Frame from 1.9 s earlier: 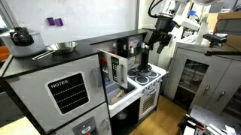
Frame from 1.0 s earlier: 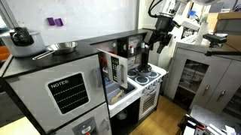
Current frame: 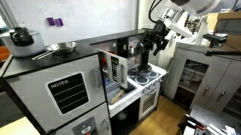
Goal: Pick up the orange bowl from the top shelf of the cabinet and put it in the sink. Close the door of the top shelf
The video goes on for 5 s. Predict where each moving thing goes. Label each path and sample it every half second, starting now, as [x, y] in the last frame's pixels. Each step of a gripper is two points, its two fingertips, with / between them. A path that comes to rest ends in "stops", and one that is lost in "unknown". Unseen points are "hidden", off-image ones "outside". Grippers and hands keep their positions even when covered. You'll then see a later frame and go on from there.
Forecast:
gripper: [154, 55]/[141, 51] [149, 54]/[137, 49] [142, 50]/[131, 43] [142, 50]/[130, 43] [142, 50]/[130, 43] [142, 50]/[130, 43] [142, 50]/[131, 43] [139, 52]/[128, 45] [133, 54]/[122, 46] [126, 57]/[116, 48] [122, 61]/[113, 51]

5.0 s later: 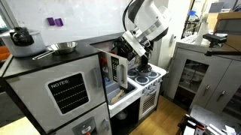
gripper: [122, 61]/[113, 51] [123, 62]/[114, 52] [124, 60]/[116, 50] [122, 57]/[114, 48] [120, 58]/[113, 50] [116, 57]/[113, 54] [113, 57]/[113, 56] [114, 58]/[113, 57] [116, 62]/[116, 61] [122, 68]/[122, 67] [126, 72]/[125, 72]

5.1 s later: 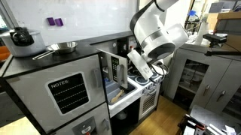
orange bowl: hidden [125, 78] [125, 73] [125, 69] [124, 66] [123, 71] [123, 76] [122, 82] [122, 85] [122, 88] [122, 90]
gripper: [126, 73]/[125, 72] [133, 78]/[132, 78] [138, 77]/[138, 77] [139, 69]/[138, 69] [131, 64]/[130, 64] [130, 68]/[129, 68] [130, 73]/[129, 73] [129, 77]/[128, 77] [129, 81]/[128, 81] [128, 83]/[128, 83] [128, 85]/[127, 85]

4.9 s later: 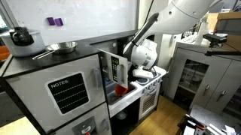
gripper: [128, 85]/[127, 84] [127, 84]/[125, 84] [129, 83]/[122, 83] [131, 79]/[122, 78] [138, 80]/[128, 81] [147, 75]/[138, 79] [151, 57]/[143, 60] [149, 46]/[144, 49] [144, 37]/[138, 38] [133, 34]/[128, 33] [128, 33]/[123, 33]

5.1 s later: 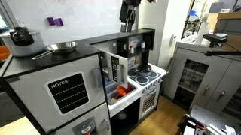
gripper: [128, 33]/[123, 32] [128, 33]/[123, 32] [123, 35]/[118, 35] [117, 37]/[109, 37] [115, 39]/[107, 39] [108, 48]/[102, 49] [105, 51]/[102, 52] [102, 58]/[102, 58] [104, 63]/[104, 63] [107, 73]/[106, 73] [111, 74]/[111, 74]

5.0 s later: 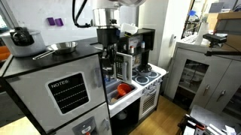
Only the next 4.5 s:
gray toy microwave door: [113, 63] [114, 62] [115, 60] [116, 57] [116, 56] [115, 54] [113, 53] [111, 52] stops
gripper: [111, 74]/[111, 74] [119, 71]/[119, 71] [124, 65]/[124, 65] [128, 57]/[128, 57] [128, 53]/[128, 53] [127, 50]/[127, 50] [125, 50]/[125, 50] [121, 47]/[121, 47] [119, 49]/[119, 49] [117, 48]/[117, 48]

